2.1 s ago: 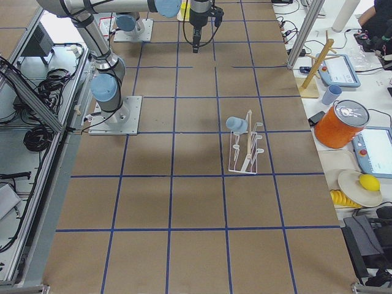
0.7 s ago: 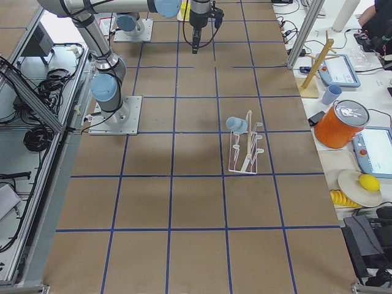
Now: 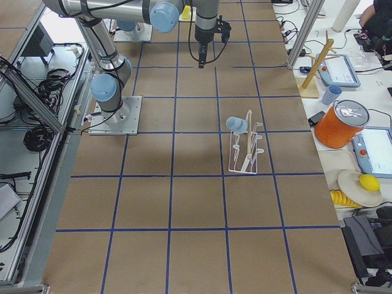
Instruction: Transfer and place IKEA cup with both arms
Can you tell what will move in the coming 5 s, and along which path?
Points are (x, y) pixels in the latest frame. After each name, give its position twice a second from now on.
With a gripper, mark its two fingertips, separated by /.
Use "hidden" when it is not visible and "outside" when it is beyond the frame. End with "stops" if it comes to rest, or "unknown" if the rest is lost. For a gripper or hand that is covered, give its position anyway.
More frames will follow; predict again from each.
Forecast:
robot's right gripper: (202, 53)/(201, 67) (205, 72)/(208, 88) (208, 96)/(215, 111) (212, 109)/(219, 124) (217, 116)/(224, 131) (219, 116)/(226, 131) (222, 116)/(229, 131) (224, 118)/(232, 133) (225, 119)/(231, 132) (226, 120)/(230, 131) (228, 124)/(230, 128)

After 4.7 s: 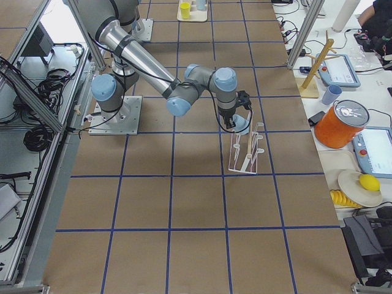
light blue cup: (239, 124) (236, 125) (234, 125) (234, 125) (233, 125) (233, 126) (233, 125) (233, 125) (232, 124) (232, 123) (231, 119)
robot's right gripper: (227, 123)/(229, 129) (228, 124)/(230, 128) (226, 119)/(232, 131) (227, 115)/(234, 129) (229, 113)/(235, 128) (232, 114)/(239, 129) (233, 114)/(239, 128) (234, 114)/(239, 128) (234, 116)/(238, 127) (234, 116)/(239, 126) (236, 111)/(241, 122)

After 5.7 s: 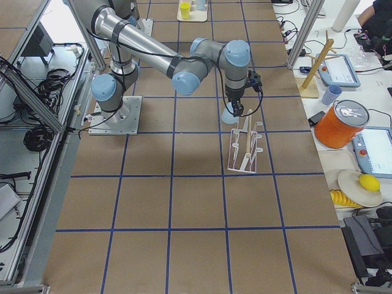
light blue cup: (230, 113) (229, 90) (228, 69) hidden hidden hidden hidden hidden hidden hidden hidden
robot's right gripper: (232, 105)/(236, 116) (228, 93)/(233, 104) (230, 58)/(234, 70) (232, 12)/(231, 26) outside outside outside outside outside stops

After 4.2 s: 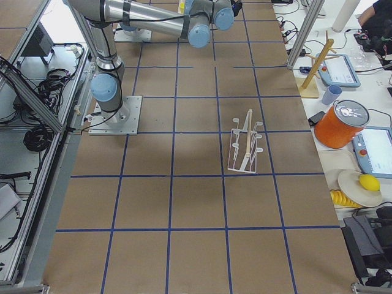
robot's left gripper: outside outside outside outside outside outside outside outside (204, 3)/(204, 3) (204, 8)/(204, 9) (203, 11)/(203, 12)
robot's right gripper: outside outside outside outside outside (238, 13)/(224, 26) (228, 31)/(215, 44) (215, 40)/(206, 53) (202, 45)/(199, 57) (200, 47)/(198, 59) (199, 45)/(197, 57)

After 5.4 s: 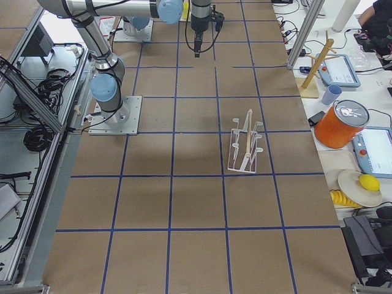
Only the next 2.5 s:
robot's left gripper: (204, 9)/(201, 12) outside/(205, 2) outside outside outside outside

